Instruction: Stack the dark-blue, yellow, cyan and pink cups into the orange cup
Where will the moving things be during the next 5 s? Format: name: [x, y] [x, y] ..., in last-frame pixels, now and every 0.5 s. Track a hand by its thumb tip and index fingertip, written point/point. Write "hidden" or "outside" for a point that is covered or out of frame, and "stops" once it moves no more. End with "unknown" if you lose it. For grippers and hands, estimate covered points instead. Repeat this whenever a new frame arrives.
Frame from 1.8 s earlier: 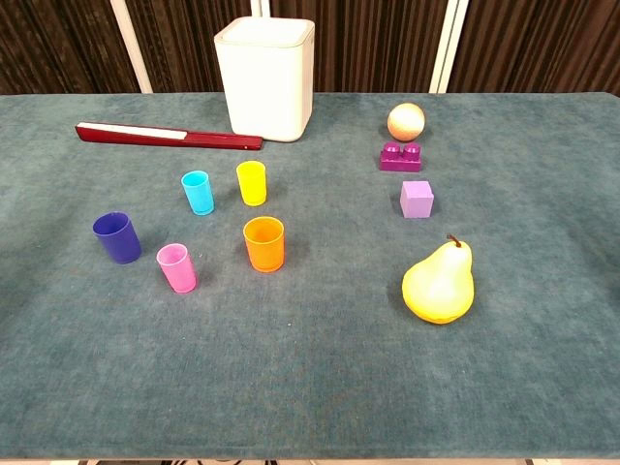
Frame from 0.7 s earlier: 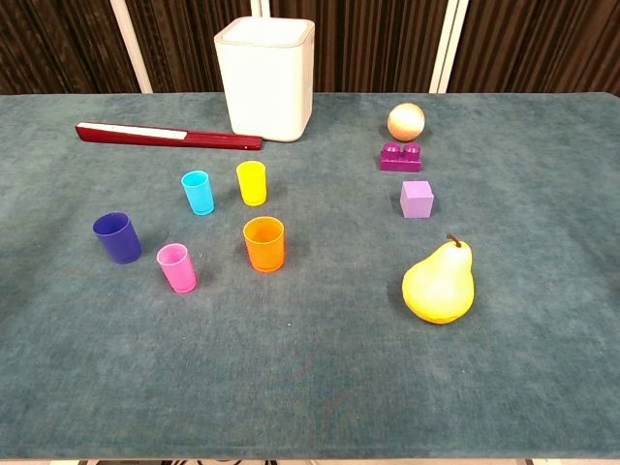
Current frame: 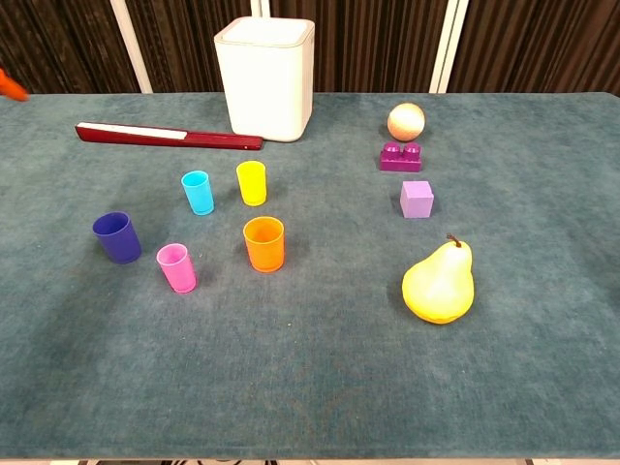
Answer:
dark-blue cup: [117, 237] [117, 237] [117, 237] [117, 237] [117, 237] [116, 236] [148, 211] [214, 181] [245, 201] [260, 206] [261, 215]
robot hand with orange fingertips: [0, 170]/[26, 97] [64, 216]/[111, 150] [97, 243]/[138, 190] [99, 245]/[127, 208] [106, 247]/[130, 216] [111, 245]/[130, 219] [144, 219]/[162, 194] [211, 192]/[231, 163] [242, 212]/[261, 185] [258, 218]/[276, 191] [258, 228]/[279, 200]

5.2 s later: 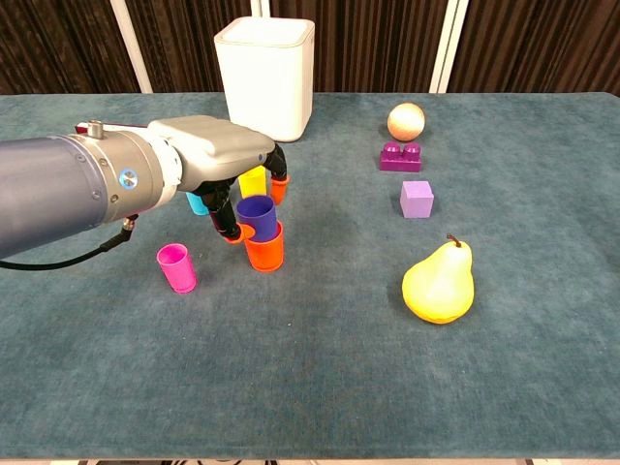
dark-blue cup: [258, 220] [263, 242] stops
yellow cup: [252, 183] [252, 183] [252, 183] [252, 183] [252, 183] [252, 183] [252, 183] [270, 166] [291, 137] [272, 139] [260, 169]
robot hand with orange fingertips: [254, 232]/[276, 203] [249, 204]/[292, 128] [236, 165]/[266, 112] [233, 167]/[257, 128] [246, 181]/[266, 148] [252, 186]/[268, 159] [251, 187]/[263, 165] [269, 170]/[279, 146] [286, 141]/[300, 115] [268, 141]/[283, 116] [255, 170]/[273, 145]

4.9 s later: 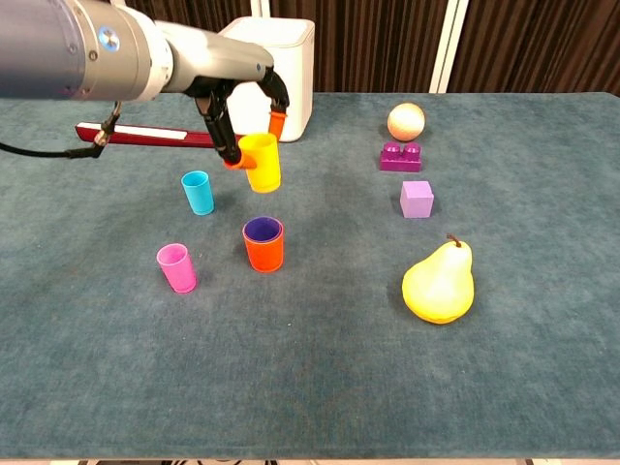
yellow cup: [261, 163] [259, 189] [262, 205] [263, 220] [263, 239] stops
robot hand with orange fingertips: [256, 164]/[273, 139] [253, 192]/[273, 169] [256, 208]/[276, 185] [256, 218]/[281, 190] [236, 206]/[271, 166] [193, 163]/[215, 135] [175, 167]/[194, 140] [179, 189]/[200, 163] [190, 196]/[207, 175] [190, 192]/[205, 174] [200, 184]/[213, 168]

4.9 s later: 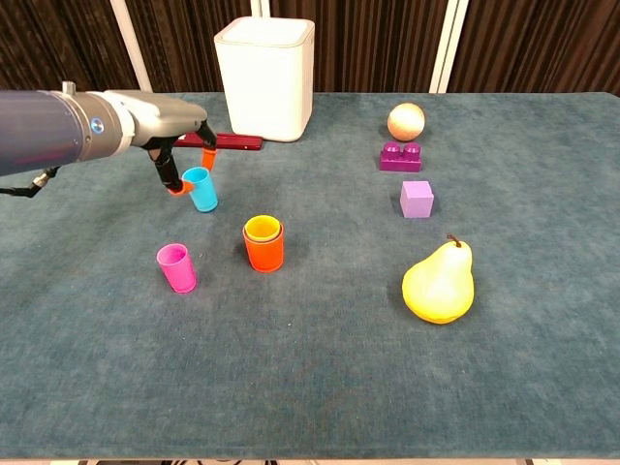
cyan cup: [200, 189] [233, 177] [263, 182] [268, 189] [264, 202] [260, 218] [262, 235] stops
robot hand with orange fingertips: [194, 187]/[206, 171] [226, 174]/[240, 156] [254, 179]/[273, 161] [257, 186]/[278, 168] [255, 200]/[276, 181] [252, 216]/[279, 193] [243, 220]/[286, 179] [190, 232]/[231, 198] [141, 249]/[175, 223] [147, 264]/[181, 239] [158, 269]/[187, 247]

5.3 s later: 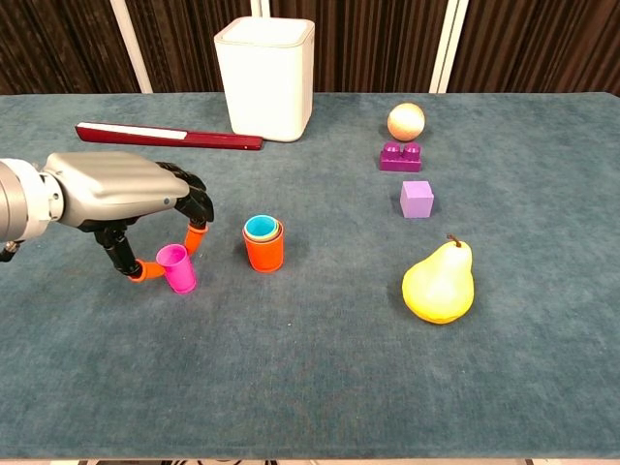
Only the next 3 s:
pink cup: [176, 268] [183, 260] [225, 206] [248, 202] [261, 217] [264, 238] [264, 238]
robot hand with orange fingertips: [164, 270]/[188, 255] [172, 260]/[195, 244] [215, 204]/[236, 188] [241, 202]/[260, 187] [253, 217]/[272, 201] [237, 220]/[289, 176] [117, 108]/[177, 35]

